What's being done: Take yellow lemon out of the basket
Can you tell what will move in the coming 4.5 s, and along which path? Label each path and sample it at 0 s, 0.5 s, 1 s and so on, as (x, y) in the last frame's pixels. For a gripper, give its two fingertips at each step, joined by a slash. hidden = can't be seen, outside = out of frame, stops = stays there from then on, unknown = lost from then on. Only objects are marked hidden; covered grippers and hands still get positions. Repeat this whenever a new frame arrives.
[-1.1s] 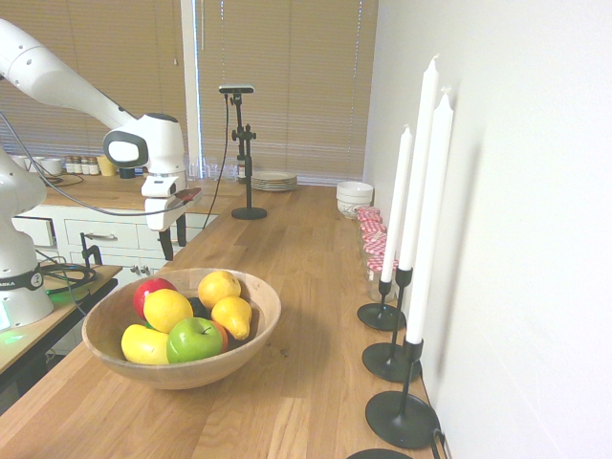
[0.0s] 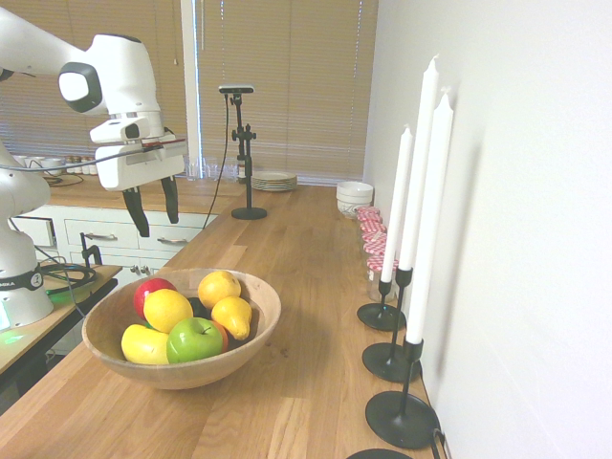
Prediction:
yellow lemon: (167, 311) (167, 311) (167, 311) (168, 313) (169, 316) (172, 313) (176, 289) (220, 185) (234, 224) (256, 259)
robot gripper with black fingers: (145, 236)/(174, 223) (128, 260)/(164, 242) (134, 295)/(170, 271) (140, 322)/(173, 295) (146, 336)/(177, 306) (157, 329)/(180, 303) (162, 304)/(182, 279) (212, 194)/(221, 179) (229, 231)/(235, 217) (251, 268)/(256, 252)

